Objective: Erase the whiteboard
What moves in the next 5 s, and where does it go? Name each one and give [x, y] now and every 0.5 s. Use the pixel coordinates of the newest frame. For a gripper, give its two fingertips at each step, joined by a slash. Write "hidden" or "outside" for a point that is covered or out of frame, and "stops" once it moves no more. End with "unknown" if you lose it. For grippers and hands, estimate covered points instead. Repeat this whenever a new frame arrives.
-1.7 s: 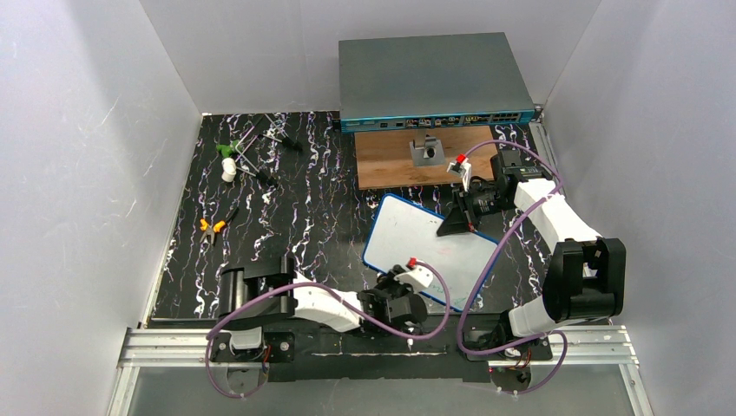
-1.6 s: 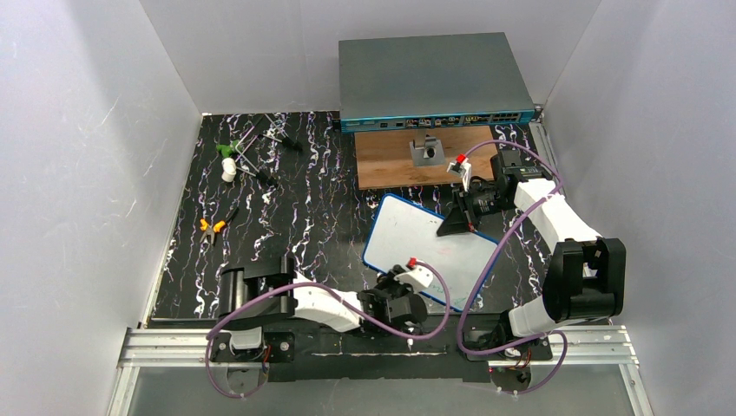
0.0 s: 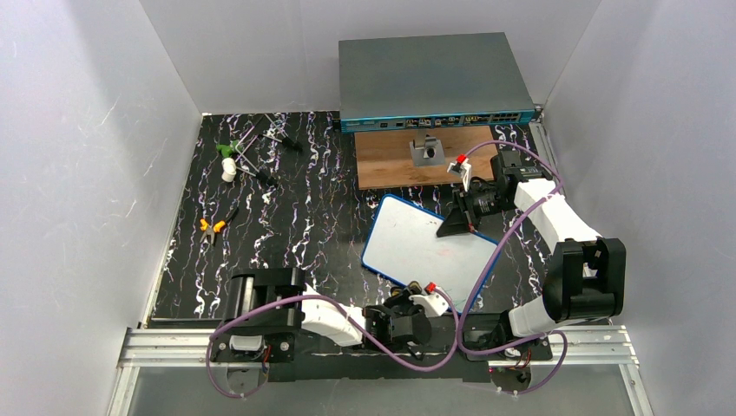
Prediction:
yellow and black bone-shaped eraser: [406, 290] hidden hidden hidden hidden [425, 287] [425, 279] [420, 274] [401, 269] [403, 265] [425, 271]
robot's left gripper: [408, 289]/[411, 293] [378, 274]/[382, 276] [395, 282]/[398, 286] [401, 283]/[405, 287] [383, 273]/[388, 275] [420, 289]/[424, 292] [376, 264]/[381, 265] [436, 289]/[440, 291] [391, 269]/[395, 270] [397, 262]/[401, 263] [426, 276]/[430, 277]

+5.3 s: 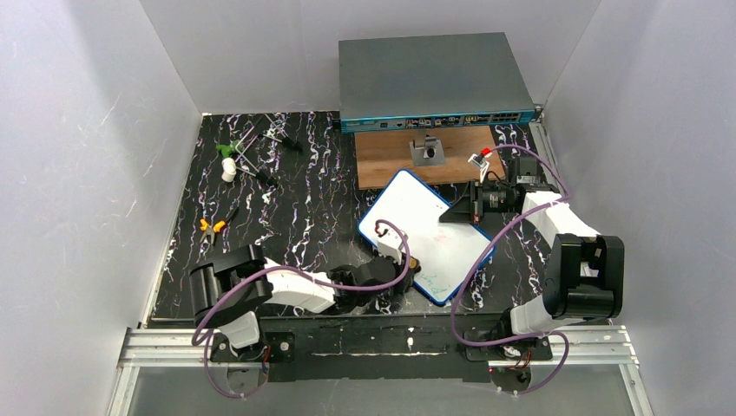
robot's left gripper: [408, 267]/[412, 269] [381, 243]/[386, 245] [411, 263]/[415, 266] [417, 269]/[421, 272] [404, 265]/[408, 268] [438, 290]/[441, 294] [411, 269]/[415, 272] [442, 301]/[445, 305] [420, 284]/[425, 288] [427, 285]/[431, 288] [446, 281]/[450, 284]

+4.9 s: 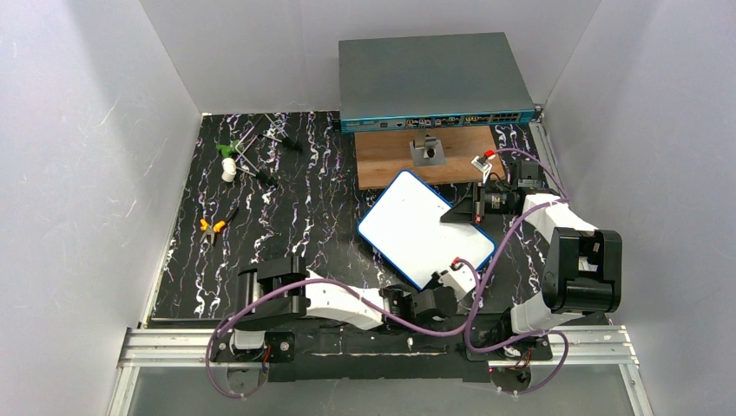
blue-framed whiteboard: [427, 237] [426, 233] [428, 236] [428, 238] [427, 246] [434, 248] [438, 251] [438, 254] [433, 260] [425, 263] [385, 264]
robot's left gripper: [447, 288]/[451, 292] [444, 280]/[448, 283] [424, 265]/[429, 267] [438, 274]/[442, 277] [354, 245]/[358, 245] [337, 263]/[343, 264] [338, 254]/[368, 260] [353, 240]/[374, 252] [379, 232]/[391, 247] [389, 250]/[389, 251] [351, 256]/[352, 257]
robot's right gripper: [440, 217]/[440, 217] [440, 215]/[440, 215] [441, 216]/[441, 216] [442, 217]/[442, 217] [441, 224]/[441, 224] [445, 226]/[445, 226] [448, 230]/[448, 230] [448, 234]/[448, 234] [443, 241]/[443, 241] [442, 242]/[442, 242] [458, 227]/[459, 217]

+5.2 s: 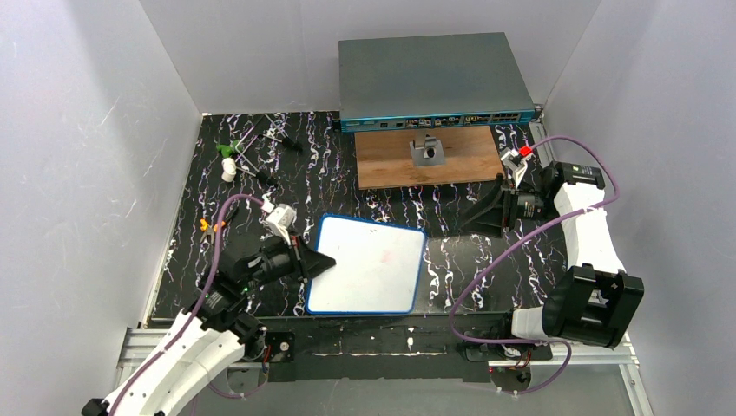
blue-framed whiteboard: [367, 264] [313, 213] [293, 153] [274, 106] [263, 105] [262, 116] [259, 125] [255, 131] [251, 133] [246, 135] [245, 136]
robot's left gripper: [334, 257]/[335, 258] [286, 219]/[288, 219] [261, 143]/[263, 142] [251, 100]/[253, 99] [243, 102]/[245, 102] [240, 120]/[241, 120] [237, 134]/[238, 134] [230, 149]/[233, 149] [228, 153]/[233, 154] [212, 160]/[236, 160] [189, 165]/[219, 156]

